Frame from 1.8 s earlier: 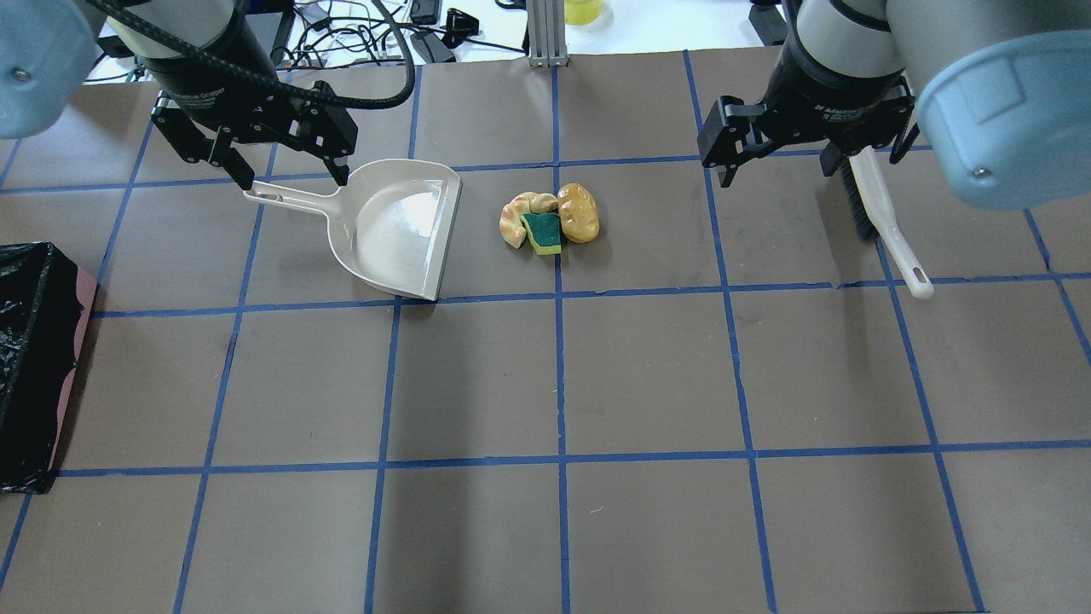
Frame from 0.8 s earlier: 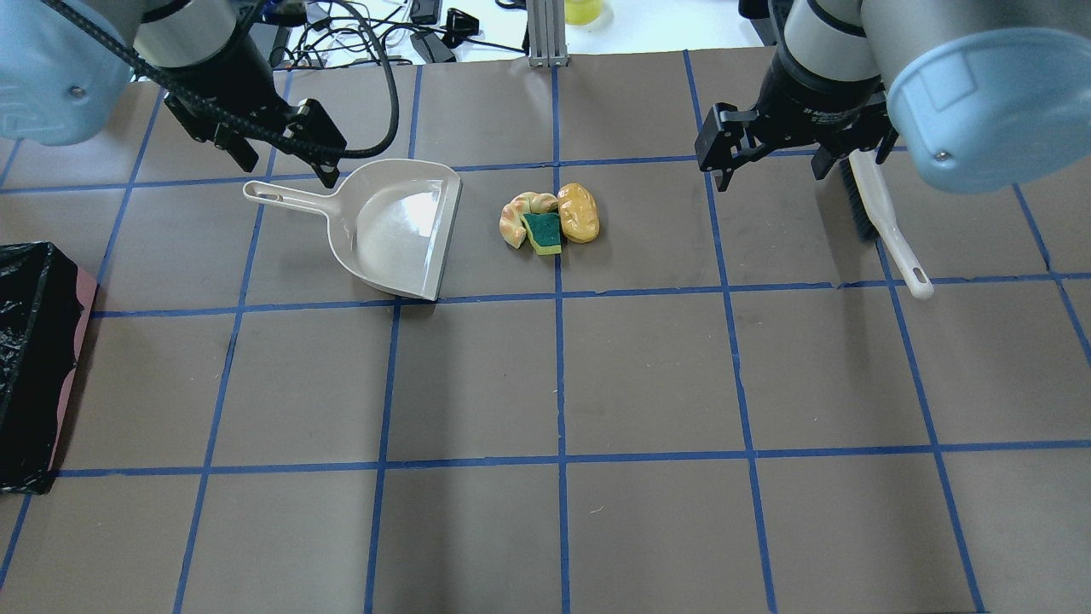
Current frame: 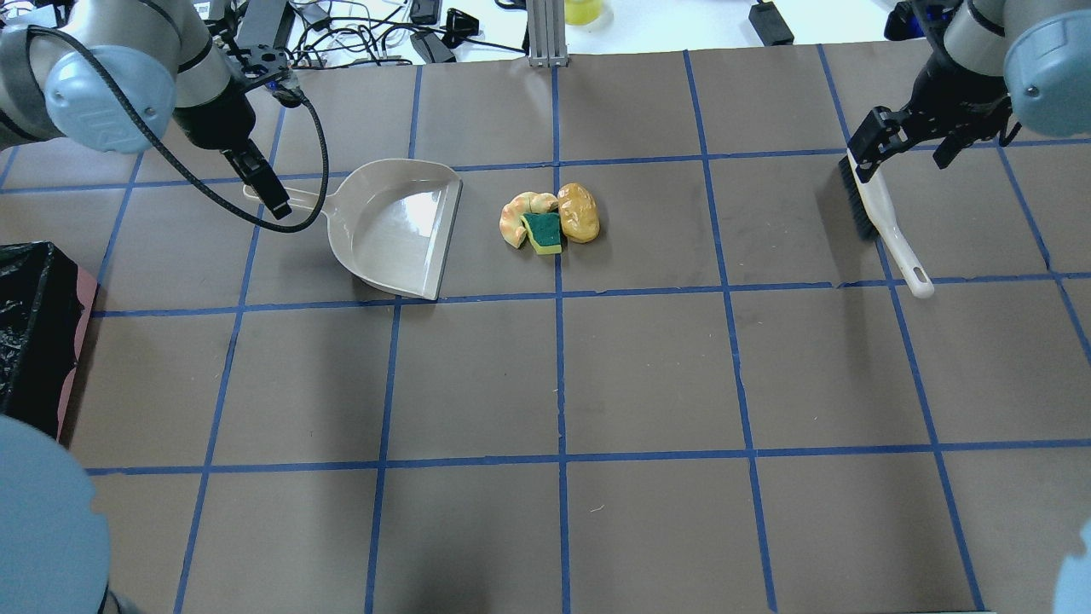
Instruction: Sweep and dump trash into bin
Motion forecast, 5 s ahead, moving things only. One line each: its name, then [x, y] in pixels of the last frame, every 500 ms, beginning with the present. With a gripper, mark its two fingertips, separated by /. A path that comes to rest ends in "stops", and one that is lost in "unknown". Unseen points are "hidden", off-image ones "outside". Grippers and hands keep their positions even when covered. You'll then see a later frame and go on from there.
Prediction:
white hand brush with black bristles: [881, 215] [881, 215] [881, 215] [881, 215] [882, 214] [883, 212] [851, 201] [768, 203] [641, 228] [597, 240] [571, 239]
robot's left gripper: [255, 177]/[285, 215] [274, 149]/[277, 194] [290, 163]/[282, 209] [296, 177]/[287, 222] [301, 189]/[292, 233] [300, 198]/[292, 238] [299, 198]/[292, 237] [299, 199]/[292, 238] [301, 207]/[296, 233] [304, 210]/[301, 227] [305, 209]/[302, 226]
robot's right gripper: [866, 180]/[936, 169] [862, 232]/[923, 226] [875, 278]/[936, 274] [882, 279]/[935, 276] [885, 277]/[931, 275] [898, 278]/[916, 277] [876, 262]/[895, 261] [751, 267]/[771, 265] [641, 301]/[661, 301] [609, 312]/[627, 312] [588, 311]/[606, 310]

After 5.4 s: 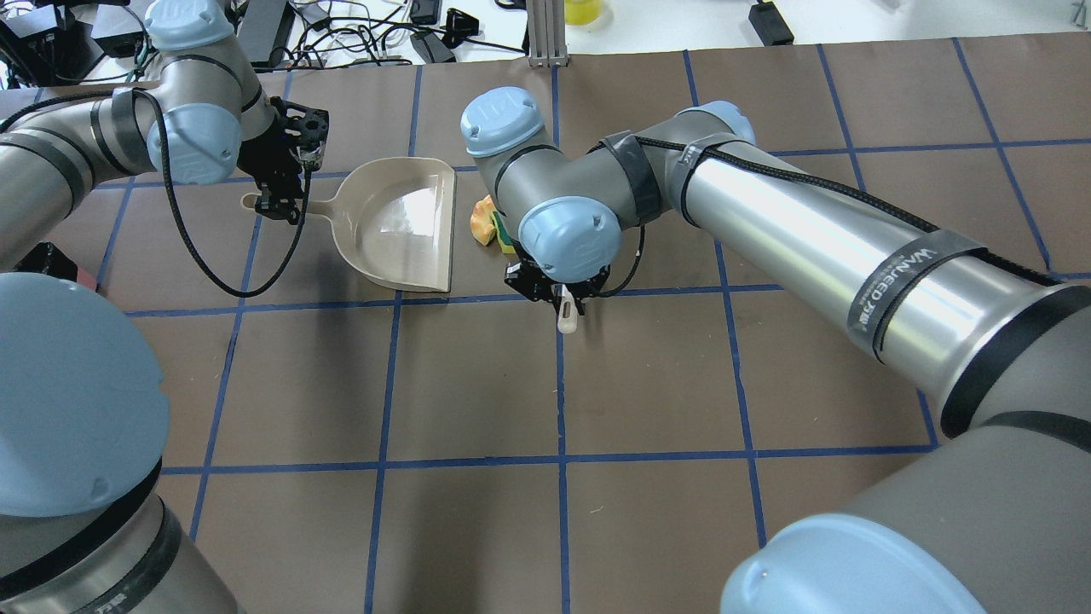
beige dustpan: [378, 223] [378, 223] [378, 223] [378, 223] [373, 213] [366, 202] [352, 191] [260, 185] [100, 201] [9, 218] hidden
white hand brush with black bristles: [551, 239] [497, 241] [454, 246] [409, 249] [507, 213] [612, 174] [719, 143] [832, 155] [884, 186] [888, 203] [885, 210]
toy croissant: [491, 213] [459, 208] hidden hidden hidden hidden [368, 158] [286, 152] [124, 165] [20, 181] hidden
green and yellow sponge: [510, 232] [477, 230] hidden hidden hidden hidden [335, 202] [244, 203] hidden hidden hidden
yellow-brown toy potato: hidden hidden hidden hidden hidden hidden [369, 200] [279, 197] [106, 217] [0, 237] hidden
robot's left gripper: [304, 209]/[301, 226] [304, 210]/[301, 227] [304, 211]/[301, 227] [304, 211]/[301, 227] [303, 208]/[300, 225] [301, 203]/[298, 220] [267, 197]/[265, 214] [174, 194]/[170, 212] outside outside outside
robot's right gripper: [556, 310]/[574, 309] [513, 313]/[531, 312] [468, 320]/[486, 319] [425, 324]/[442, 323] [437, 312]/[455, 310] [551, 262]/[569, 261] [721, 215]/[741, 214] [863, 223]/[882, 222] [914, 251]/[932, 250] [908, 269]/[927, 267] [906, 274]/[925, 273]

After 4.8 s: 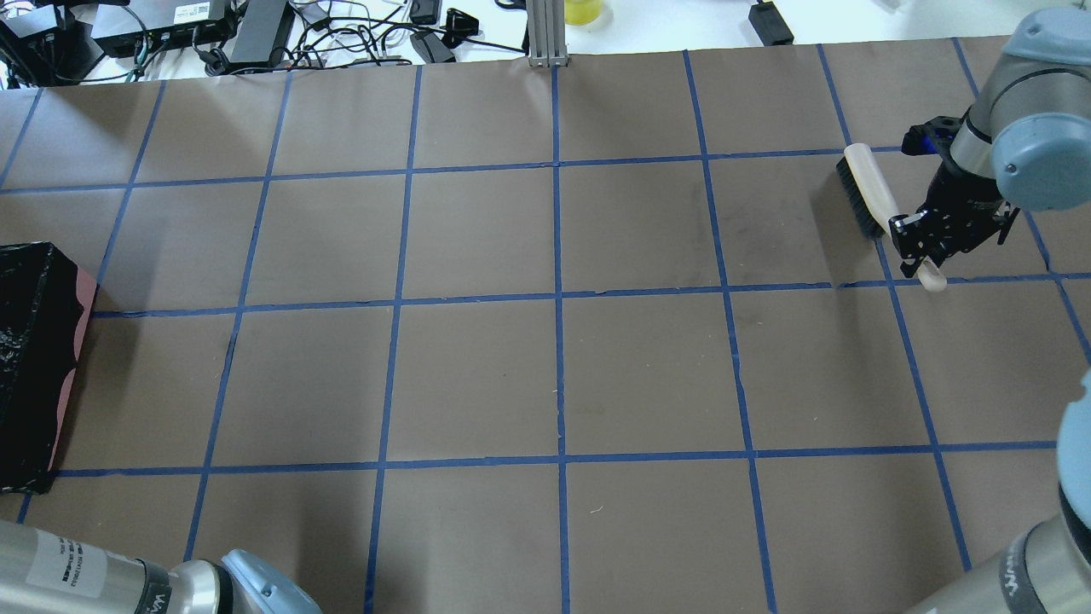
robot's right gripper: [907, 273]/[925, 272] [906, 273]/[924, 271] [905, 274]/[923, 272] [899, 274]/[925, 272] [892, 271]/[934, 268] [906, 218]/[978, 211] [973, 160]/[1067, 149] [971, 130]/[1072, 118] [828, 127]/[925, 117] [792, 143]/[887, 132] [788, 142]/[883, 133]

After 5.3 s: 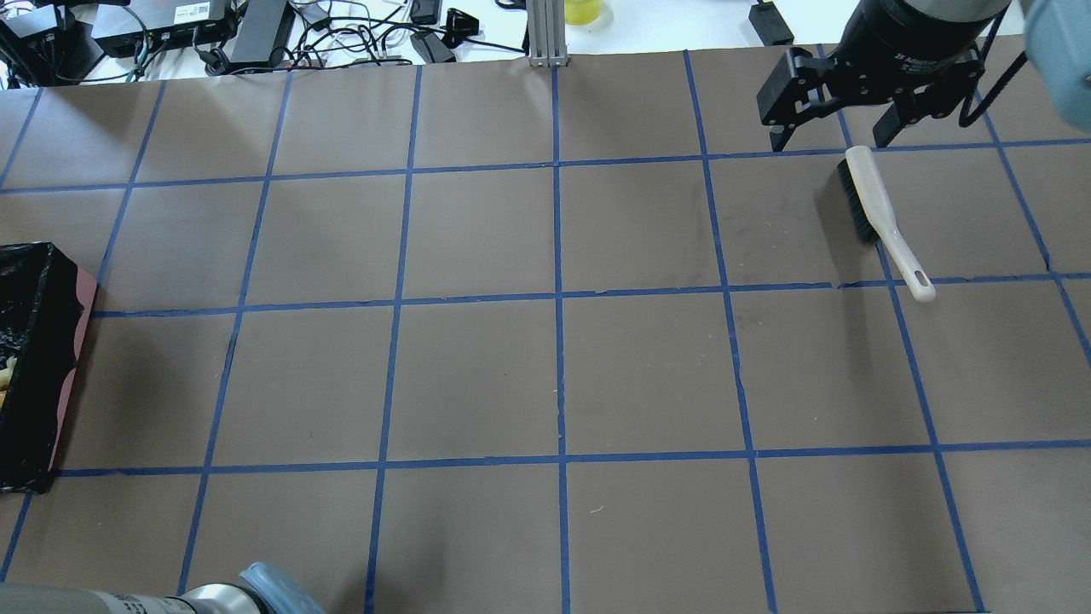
beige dustpan: hidden hidden hidden hidden hidden hidden [153, 189] [216, 179] [290, 174] [338, 184] [369, 197]
robot's left gripper: outside outside outside outside outside outside outside [126, 162]/[119, 184] [218, 154]/[211, 172] [278, 174]/[271, 191] [296, 185]/[291, 201]

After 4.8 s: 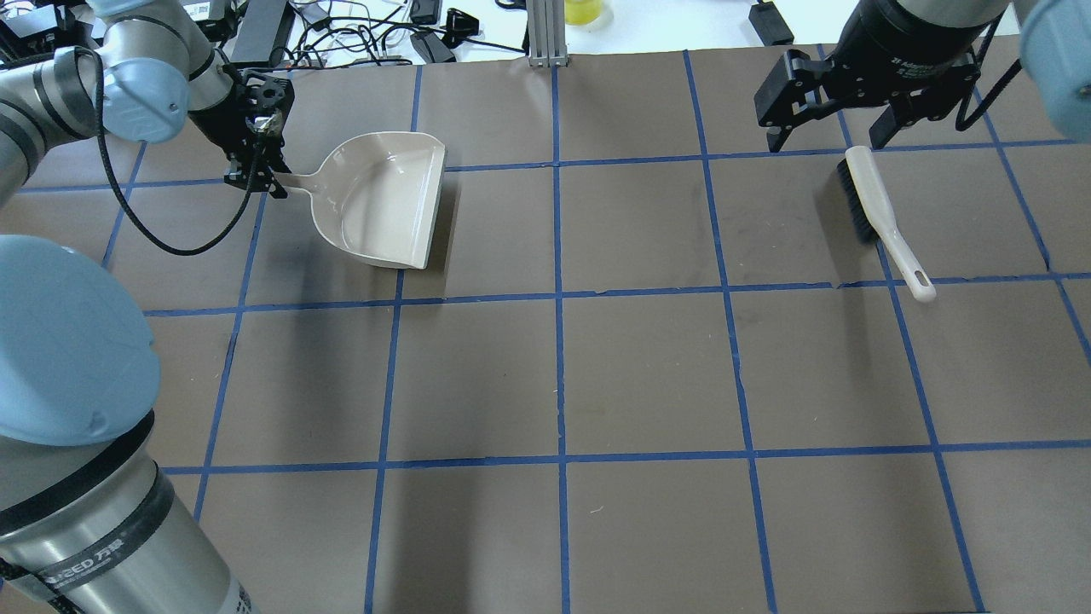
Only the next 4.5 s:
beige dustpan: [366, 196] [374, 199] [381, 202] [387, 207] stops
robot's left gripper: [289, 183]/[284, 199] [302, 189]/[298, 205] [308, 193]/[303, 208] [311, 196]/[307, 212] [309, 179]/[300, 213] [322, 144]/[320, 180] [289, 108]/[310, 147] [248, 135]/[303, 162] [232, 167]/[305, 182] [217, 170]/[300, 178]

